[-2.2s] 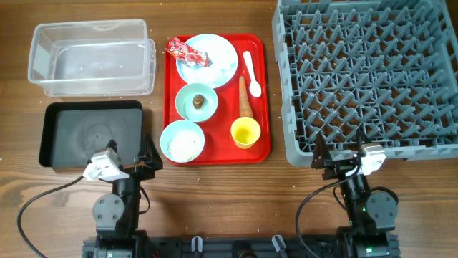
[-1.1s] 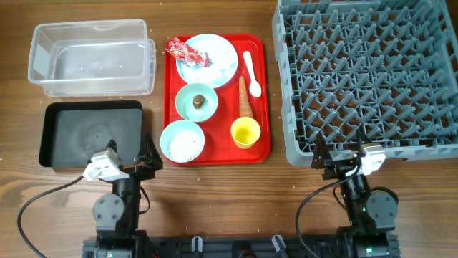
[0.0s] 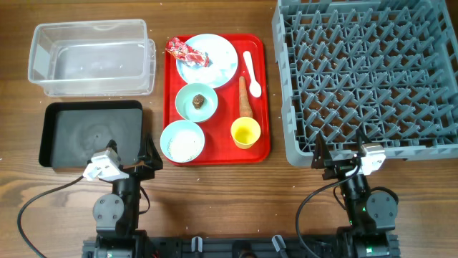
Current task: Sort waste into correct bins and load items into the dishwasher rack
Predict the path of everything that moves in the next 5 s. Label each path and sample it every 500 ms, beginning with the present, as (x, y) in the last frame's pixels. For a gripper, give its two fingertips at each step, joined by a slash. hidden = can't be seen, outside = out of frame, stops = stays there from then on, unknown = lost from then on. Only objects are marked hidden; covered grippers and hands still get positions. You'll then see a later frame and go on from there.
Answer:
robot's left gripper: (114, 140)/(147, 133) (114, 140)/(147, 133) (114, 140)/(147, 133) (114, 140)/(147, 133) (114, 140)/(147, 133) (114, 140)/(147, 133) (115, 137)/(148, 131) (108, 107)/(148, 102) (171, 79)/(208, 81) (211, 100)/(237, 103) (221, 100)/(222, 100)
robot's right gripper: (319, 134)/(356, 130) (319, 133)/(356, 130) (319, 134)/(356, 130) (319, 134)/(356, 130) (319, 134)/(356, 130) (319, 134)/(356, 130) (318, 132)/(356, 126) (330, 116)/(373, 105) (314, 87)/(353, 82) (309, 94)/(340, 94) (312, 94)/(338, 94)

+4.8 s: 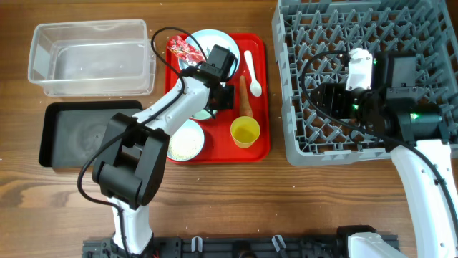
green bowl: (197, 101) (182, 96) (124, 116) (100, 115) (142, 105) (182, 100) (185, 101) (185, 102) stops
light blue bowl: (182, 140) (182, 140) (182, 140) (182, 140) (182, 140) (184, 144) (185, 145) (185, 146) (175, 143) (128, 129) (107, 116)
light blue plate: (209, 57) (210, 60) (210, 60) (210, 60) (210, 60) (208, 62) (207, 63) stops
red wrapper: (188, 51) (190, 54) (190, 54) (190, 54) (190, 54) (187, 58) (186, 59) (186, 60) stops
crumpled white napkin: (215, 57) (215, 60) (215, 60) (215, 60) (215, 60) (213, 63) (213, 64) stops
brown food scrap: hidden (177, 100) (119, 123) (93, 136) (85, 140) stops
white rice: (184, 144) (184, 144) (184, 144) (184, 144) (184, 144) (186, 148) (187, 149) (187, 149) (176, 147) (127, 133) (104, 132)
robot's left gripper: (222, 102)/(223, 102) (202, 88)/(202, 88) (127, 100)/(127, 100) (88, 106)/(88, 106) (148, 86)/(148, 86) (205, 105)/(205, 105) (195, 113)/(211, 114) (204, 154)/(210, 154) (209, 139)/(209, 139) (138, 109)/(138, 109) (104, 102)/(104, 101)

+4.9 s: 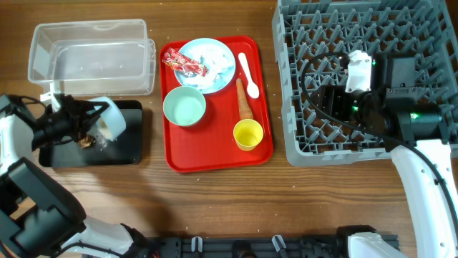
light blue bowl: (108, 119) (101, 107) (94, 111) (112, 118) (159, 136) (187, 146) stops
red wrapper: (184, 63) (184, 63) (184, 63) (184, 63) (184, 63) (184, 63) hidden (188, 56) hidden (104, 71) (102, 77)
crumpled white napkin: (210, 67) (210, 67) (210, 67) (210, 67) (210, 67) (210, 67) (210, 67) hidden (118, 18) (111, 63) (110, 68)
white rice: (103, 130) (108, 140) stops
robot's left gripper: (108, 104)/(108, 104) (94, 93)/(94, 93) (81, 99)/(81, 98) (119, 100)/(119, 100) (212, 135)/(212, 135) (196, 148)/(215, 150) (196, 66)/(225, 74) (212, 71)/(212, 71) (112, 29)/(113, 29) (100, 41)/(104, 40) (86, 49)/(113, 40)

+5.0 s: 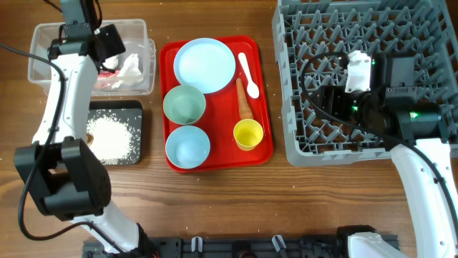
yellow cup: (248, 135) (248, 135) (249, 135) (250, 132) (247, 105) (243, 79) (254, 71) (298, 87) (350, 122) (339, 130) (330, 136)
robot's left gripper: (86, 49)/(113, 40) (192, 85)/(223, 86) (235, 132)/(250, 135) (232, 122)/(232, 122) (221, 80)/(221, 80) (228, 82)/(228, 82) (227, 79)/(227, 79) (220, 85)/(229, 81) (206, 99)/(228, 102) (208, 100)/(230, 104) (238, 115)/(260, 116)
robot's right gripper: (311, 98)/(337, 98) (310, 98)/(337, 97) (309, 98)/(337, 98) (302, 97)/(327, 96) (268, 89)/(276, 78) (249, 85)/(255, 72) (244, 90)/(247, 79) (306, 85)/(319, 89) (337, 122)/(361, 128) (323, 123)/(361, 131) (331, 98)/(370, 108)

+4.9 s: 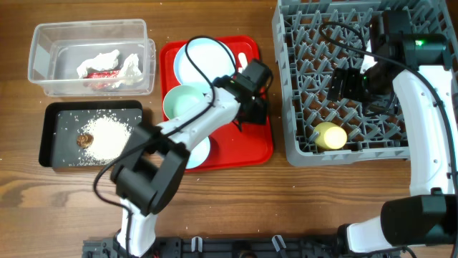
green bowl: (185, 105) (185, 105) (185, 105) (185, 105) (185, 105) (185, 105) (225, 78) (276, 43) (326, 9) (319, 16) (309, 26)
carrot: hidden (245, 104) (120, 98) (99, 135) (99, 135) (100, 135) (106, 140) stops
robot's left gripper: (239, 112)/(262, 115) (247, 109)/(252, 109) (126, 97)/(132, 93) (101, 144)/(105, 137) (96, 125)/(114, 107) (167, 100)/(194, 94) (104, 109)/(134, 86) stops
robot's right gripper: (331, 98)/(370, 108) (331, 96)/(370, 106) (330, 96)/(370, 105) (330, 96)/(370, 105) (311, 84)/(347, 88) (251, 71)/(281, 69) (199, 104)/(208, 104) (230, 79)/(230, 79) outside (333, 2)/(333, 2) (301, 16)/(317, 5)

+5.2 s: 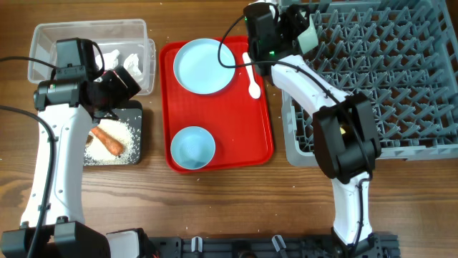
light blue bowl: (192, 148) (192, 148) (195, 146) (228, 125) (304, 80) (320, 76) (309, 86) (307, 88) stops
light blue plate: (205, 66) (205, 66) (205, 66) (205, 66) (205, 66) (205, 66) (205, 66) (205, 66) (206, 68) (244, 67) (358, 16)
robot's right gripper: (291, 20)/(307, 7) (248, 50)/(276, 30) (209, 145)/(228, 147) (228, 136)/(228, 136) (348, 58)/(349, 57) (335, 58)/(335, 58) (276, 87)/(303, 65) (205, 61)/(229, 58) (222, 87)/(228, 89) (265, 53)/(266, 53) (391, 15)/(391, 15)

